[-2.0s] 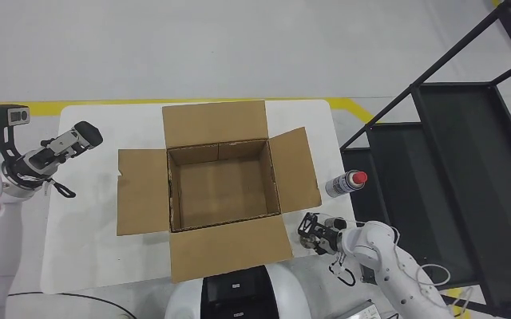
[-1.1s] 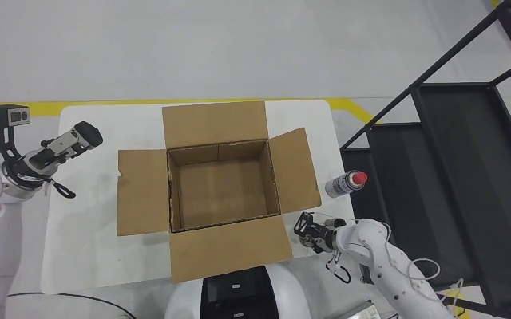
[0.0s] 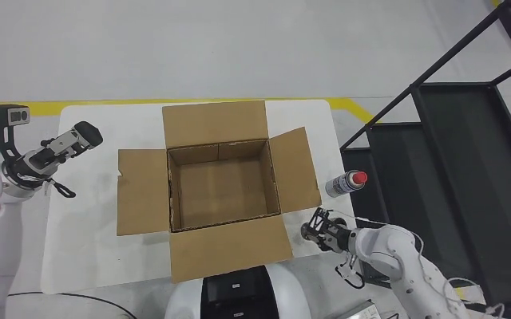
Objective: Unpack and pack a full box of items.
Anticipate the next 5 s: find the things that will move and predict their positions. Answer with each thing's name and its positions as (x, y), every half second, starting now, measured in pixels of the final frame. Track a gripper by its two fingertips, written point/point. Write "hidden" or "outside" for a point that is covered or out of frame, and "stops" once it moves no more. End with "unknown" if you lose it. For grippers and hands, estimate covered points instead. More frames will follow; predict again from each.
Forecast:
silver metal flange: (309, 231) (307, 237) (299, 242) (287, 228) (285, 225) (268, 210) (249, 197) (236, 202) (227, 207) stops
robot's right gripper: (308, 235)/(311, 229) (310, 245)/(313, 238) (298, 249)/(300, 241) (283, 231)/(286, 223) (283, 231)/(286, 223) (268, 210)/(272, 203) (248, 199)/(253, 193) (235, 198)/(241, 190) (217, 223)/(244, 175) (273, 250)/(292, 195) (311, 249)/(336, 214)

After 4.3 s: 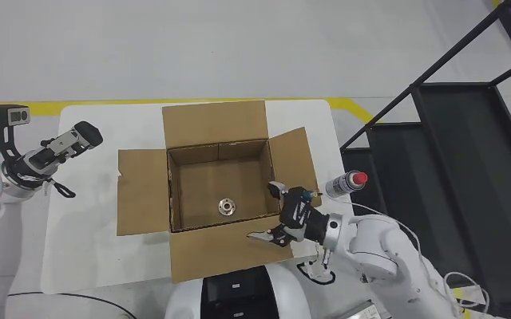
robot's right gripper: (248, 240)/(270, 185) (303, 253)/(325, 210) (314, 239)/(343, 212) (316, 232)/(348, 213) (313, 233)/(344, 212) (318, 228)/(350, 209) (324, 232)/(355, 217) (325, 228)/(343, 219) (323, 228)/(337, 219) (319, 233)/(330, 221) (314, 233)/(324, 216)

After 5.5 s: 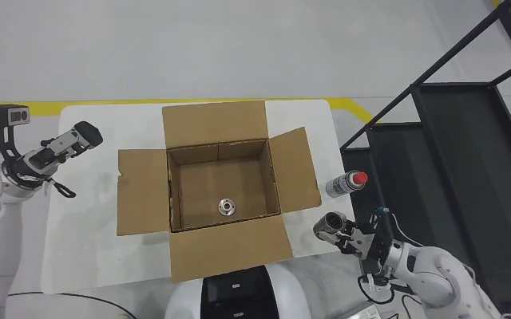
hollow metal cylinder: (329, 226) (316, 216) (291, 200) (281, 191) (273, 186) (245, 181) (216, 175) (209, 177) (212, 185) (214, 189) (214, 189)
robot's right gripper: (318, 234)/(327, 218) (310, 227)/(318, 210) (275, 209)/(284, 190) (267, 202)/(277, 185) (254, 196)/(265, 178) (219, 186)/(230, 168) (209, 187)/(219, 169) (201, 187)/(210, 169) (200, 189)/(208, 172) (200, 201)/(216, 167) (188, 218)/(202, 169)

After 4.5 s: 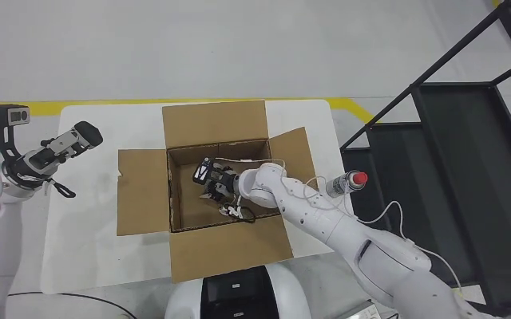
robot's right gripper: (200, 201)/(216, 167) (188, 218)/(202, 169) (238, 207)/(258, 155) (264, 200)/(283, 154) (305, 159)/(331, 128) (345, 166)/(382, 151) (338, 178)/(376, 162) (340, 177)/(378, 162) (335, 188)/(369, 174) (327, 188)/(360, 175) (331, 180)/(348, 174)

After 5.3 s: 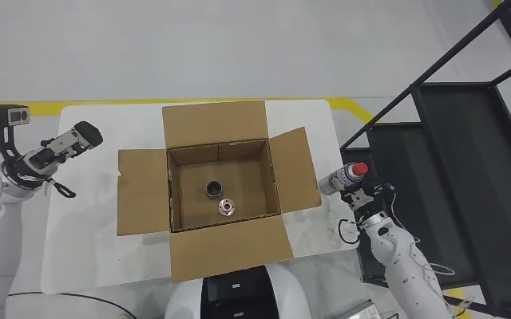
spray can with red cap: (343, 179) (366, 164) (362, 165) (360, 165) (328, 167) (284, 174) (267, 178) (261, 179) (249, 181) (246, 182) (242, 180)
robot's right gripper: (332, 177)/(348, 171) (356, 163)/(372, 156) (353, 165)/(367, 152) (349, 168)/(363, 153) (321, 163)/(333, 149) (268, 184)/(279, 173) (254, 179)/(268, 169) (253, 175)/(267, 168) (238, 181)/(252, 176) (235, 180)/(250, 178) (231, 181)/(253, 179)

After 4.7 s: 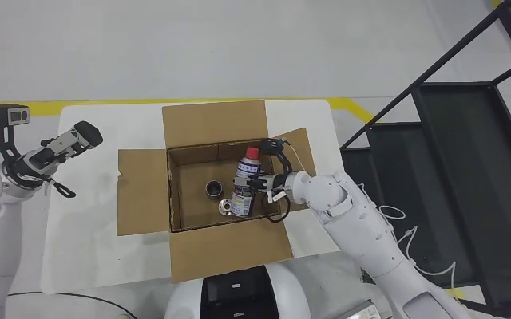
spray can with red cap: (246, 183) (240, 178) (236, 189) stops
robot's left gripper: (100, 128)/(72, 137) (100, 128)/(72, 137) (100, 128)/(72, 137) (92, 127)/(74, 131) (112, 160)/(102, 152) (122, 161)/(104, 149) (132, 160)/(101, 150) (151, 166)/(105, 161) (152, 165)/(108, 161) (166, 166)/(138, 153) (189, 173)/(183, 165)
robot's right gripper: (234, 181)/(250, 179) (227, 180)/(257, 177) (227, 177)/(247, 162) (294, 146)/(292, 135) (307, 153)/(303, 146) (315, 155)/(323, 159) (282, 177)/(287, 172) (253, 195)/(264, 186) (251, 196)/(262, 186) (248, 194)/(260, 184) (243, 190)/(257, 181)

